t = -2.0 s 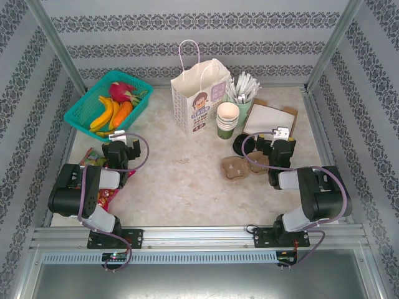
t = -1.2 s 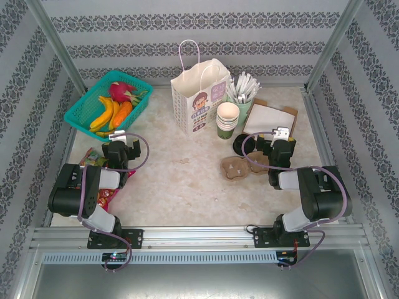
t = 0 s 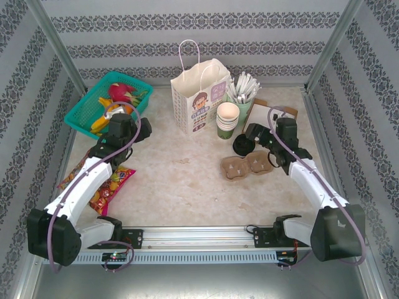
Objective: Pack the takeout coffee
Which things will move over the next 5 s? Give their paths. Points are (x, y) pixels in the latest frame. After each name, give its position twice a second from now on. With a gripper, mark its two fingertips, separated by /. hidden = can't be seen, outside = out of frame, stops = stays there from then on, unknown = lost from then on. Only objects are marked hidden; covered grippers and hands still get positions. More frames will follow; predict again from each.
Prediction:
green paper cup: (227, 116) (227, 116) (227, 116) (227, 116) (225, 116) (226, 111) (230, 106) (221, 116) (203, 140) (196, 149) (193, 154)
robot's left gripper: (122, 132)/(144, 123) (138, 146)/(156, 135) (139, 148)/(157, 137) (143, 148)/(162, 140) (143, 148)/(162, 139) (141, 144)/(160, 136) (144, 144)/(162, 134) (146, 138)/(163, 127) (149, 142)/(166, 131) stops
robot's right gripper: (251, 129)/(269, 136) (239, 120)/(254, 127) (236, 113)/(246, 117) (234, 112)/(240, 114) (236, 113)/(237, 113) (240, 107)/(240, 107) (246, 100)/(246, 100) (235, 114)/(235, 114) (216, 136)/(216, 136) (207, 144)/(207, 144) (202, 148)/(204, 148)

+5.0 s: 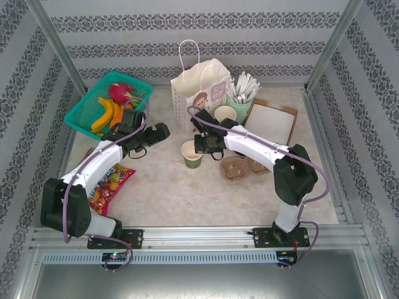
black cup lid: (244, 144) (244, 144) (244, 144) (244, 144) (244, 144) (244, 144) (244, 143) (246, 140) (248, 130) (228, 120) (210, 113)
robot's left gripper: (148, 142)/(166, 133) (147, 142)/(166, 133) (154, 143)/(173, 135) (165, 150)/(186, 146) (159, 152)/(180, 145) (162, 154)/(183, 147) (164, 153)/(185, 147) (167, 153)/(188, 147) (167, 141)/(185, 136) (186, 125)/(198, 123) (187, 106)/(200, 109)
robot's right gripper: (203, 148)/(204, 148) (199, 146)/(206, 146) (233, 138)/(250, 143) (234, 141)/(249, 144) (235, 140)/(243, 142) (233, 140)/(240, 141) (237, 140)/(239, 141) (239, 136)/(241, 136) (244, 127)/(245, 128) (224, 119)/(224, 119) (201, 127)/(201, 127)

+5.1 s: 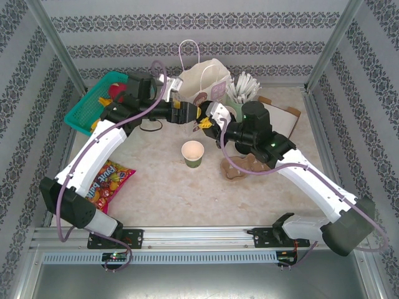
black cup lid: (207, 112) (204, 113) (203, 113) (201, 107) (199, 93) (201, 79) (203, 78) (204, 80) (208, 84) (212, 87) (217, 95)
robot's left gripper: (187, 108)/(200, 112) (190, 114)/(198, 117) (195, 116)/(199, 117) (195, 110)/(197, 111) (191, 86)/(193, 88) (195, 74)/(197, 77) (197, 77)/(199, 80) (196, 76)/(198, 79) (198, 80)/(200, 83) (198, 81)/(200, 84) (190, 85)/(203, 109)
robot's right gripper: (201, 125)/(201, 125) (197, 125)/(197, 125) (196, 126)/(196, 126) (196, 128)/(205, 115) (212, 88)/(218, 99) (209, 72)/(205, 89) (211, 65)/(206, 76) (214, 73)/(208, 85) (210, 78)/(206, 84) (209, 79)/(208, 82) (223, 91)/(222, 93)

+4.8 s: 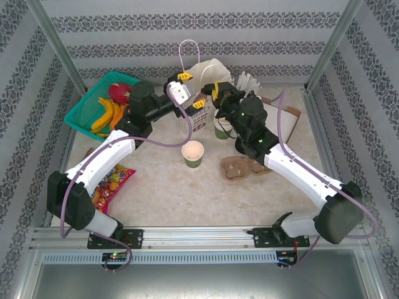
black cup lid: (214, 89) (223, 103) (223, 109) (210, 110) (201, 116) (198, 122) (196, 125) (197, 125) (186, 122) (184, 138) (185, 148)
robot's left gripper: (193, 79)/(204, 99) (184, 93)/(200, 113) (161, 95)/(184, 99) (179, 114)/(193, 116) (184, 116)/(192, 119) (187, 121)/(191, 125) (190, 123)/(192, 126) (190, 123)/(191, 124) (178, 121)/(179, 121) (171, 146)/(172, 146) (178, 146)/(178, 146)
robot's right gripper: (217, 83)/(215, 85) (220, 102)/(221, 104) (218, 108)/(220, 108) (207, 115)/(208, 114) (200, 123)/(201, 123) (198, 130)/(198, 129) (196, 133)/(196, 132) (196, 134)/(196, 133) (211, 121)/(224, 116) (211, 137)/(228, 143) (202, 139)/(216, 149)

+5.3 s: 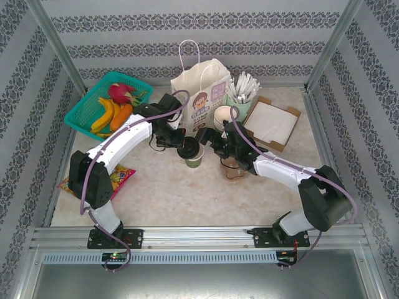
robot's right gripper: (197, 135)/(211, 145) (193, 136)/(204, 147) (189, 138)/(200, 149) (189, 137)/(200, 149) (189, 137)/(200, 149) (189, 137)/(200, 149) (190, 137)/(202, 148) (203, 150)/(211, 156) (201, 150)/(205, 153) stops

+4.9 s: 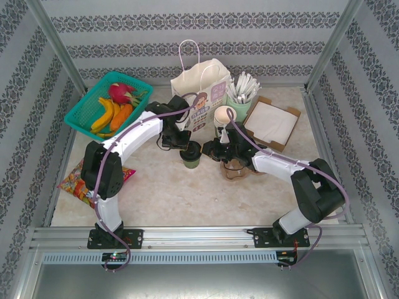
green paper cup: (191, 156) (191, 156) (190, 158) (189, 160) (188, 162) (189, 163) (189, 164) (190, 164) (189, 163) (188, 159) (188, 159)
black cup lid: (191, 151) (191, 151) (190, 154) (189, 156) (188, 158) (188, 159) (189, 159) (189, 160) (189, 158) (188, 154) (188, 154)
robot's right gripper: (202, 152)/(203, 153) (201, 153)/(204, 155) (202, 149)/(210, 154) (199, 148)/(209, 154) (196, 151)/(206, 157) (195, 152)/(204, 159) (188, 148)/(197, 155) (181, 149)/(191, 156) (194, 143)/(209, 153) (197, 157)/(212, 163) (193, 159)/(207, 163)

